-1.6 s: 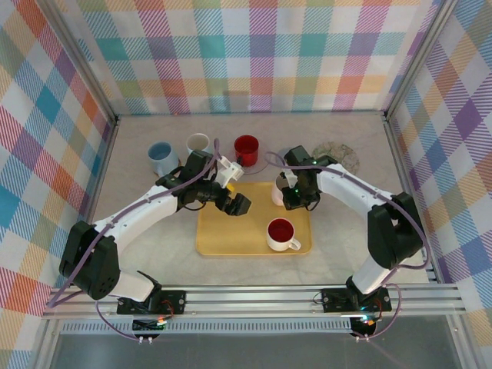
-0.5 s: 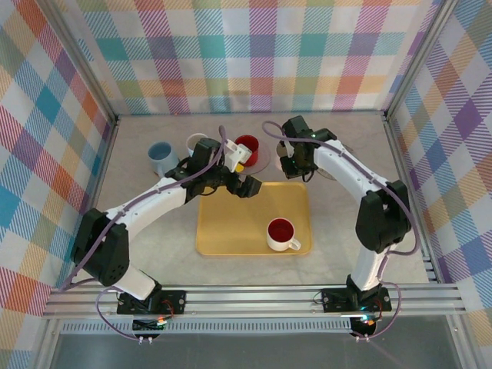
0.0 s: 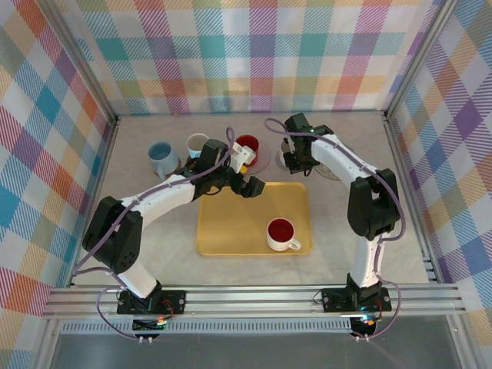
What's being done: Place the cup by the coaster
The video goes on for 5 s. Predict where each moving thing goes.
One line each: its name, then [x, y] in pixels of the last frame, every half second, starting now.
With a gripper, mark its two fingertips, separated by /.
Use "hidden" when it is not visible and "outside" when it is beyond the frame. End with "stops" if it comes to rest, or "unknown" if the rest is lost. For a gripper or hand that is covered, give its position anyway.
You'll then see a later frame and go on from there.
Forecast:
robot's left gripper: [248, 171]/[265, 185] [249, 171]/[266, 184] [251, 168]/[268, 182] [251, 169]/[268, 182] [251, 171]/[267, 185] [251, 171]/[267, 185] [250, 171]/[267, 184] [249, 163]/[266, 178] [243, 163]/[260, 180] [238, 183]/[254, 201] [234, 195]/[249, 214]
robot's right gripper: [295, 168]/[299, 167] [297, 161]/[301, 160] [295, 163]/[299, 162] [295, 163]/[299, 162] [293, 162]/[300, 160] [292, 163]/[301, 160] [289, 158]/[309, 152] [289, 151]/[315, 144] [298, 174]/[325, 165] [299, 207]/[326, 200] [290, 233]/[316, 224]

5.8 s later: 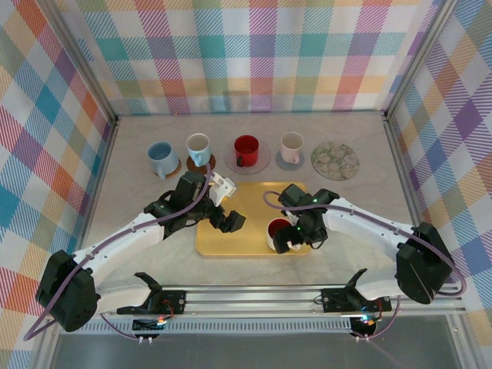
white mug with red interior: [281, 234] [281, 225] [282, 216] [281, 208] [281, 207] [281, 207] [281, 207] [281, 207] [281, 206] [282, 201] [285, 191]
robot's left gripper: [229, 199]/[245, 217] [227, 200]/[244, 218] [229, 199]/[246, 217] [232, 196]/[249, 213] [232, 194]/[249, 212] [242, 209]/[257, 229] [242, 209]/[258, 229] [242, 208]/[258, 228] [242, 209]/[258, 228] [242, 207]/[258, 227] [245, 190]/[262, 210]
robot's right gripper: [282, 249]/[308, 241] [276, 240]/[302, 233] [275, 222]/[298, 216] [273, 214]/[295, 208] [275, 212]/[298, 205] [286, 225]/[304, 220] [284, 224]/[298, 220] [282, 226]/[292, 223] [284, 225]/[290, 223] [287, 224]/[292, 223] [291, 210]/[296, 208]

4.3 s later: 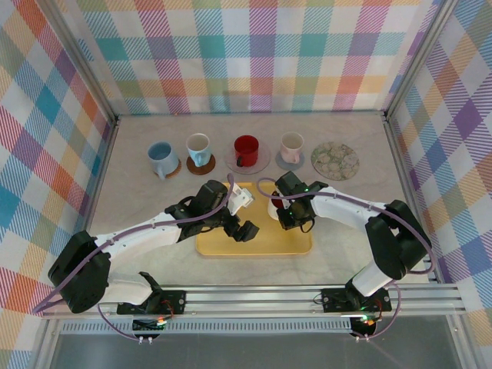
white mug with red interior: [281, 204] [284, 195] [294, 180] [310, 167] [325, 155] [336, 150] [340, 153] stops
robot's left gripper: [242, 208]/[258, 228] [242, 198]/[259, 218] [244, 180]/[264, 199] [254, 172]/[274, 189] [268, 165]/[287, 181] [272, 167]/[290, 183] [273, 167]/[291, 184] [274, 166]/[292, 182] [277, 167]/[294, 184] [279, 151]/[298, 170] [253, 121]/[280, 140]
robot's right gripper: [286, 223]/[290, 222] [291, 220]/[295, 219] [303, 194]/[307, 193] [319, 179]/[323, 178] [327, 167]/[331, 167] [334, 165]/[338, 165] [337, 169]/[341, 169] [336, 169]/[341, 169] [333, 167]/[344, 169] [324, 155]/[350, 160] [321, 160]/[346, 161]

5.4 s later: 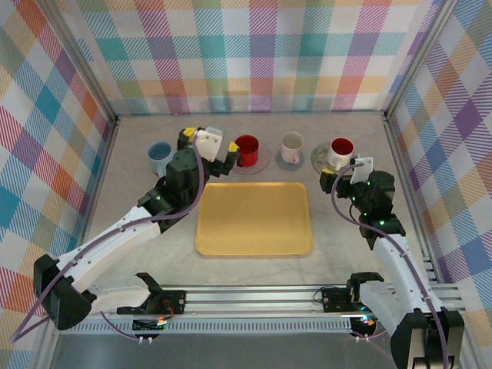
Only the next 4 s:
robot's left gripper: [197, 130]/[230, 142] [146, 166]/[179, 166] [140, 194]/[170, 189] [145, 194]/[173, 189] [151, 184]/[178, 181] stops
robot's right gripper: [326, 170]/[353, 168] [334, 182]/[362, 183] [333, 183]/[359, 187] [332, 177]/[358, 180] [324, 176]/[350, 176] stops

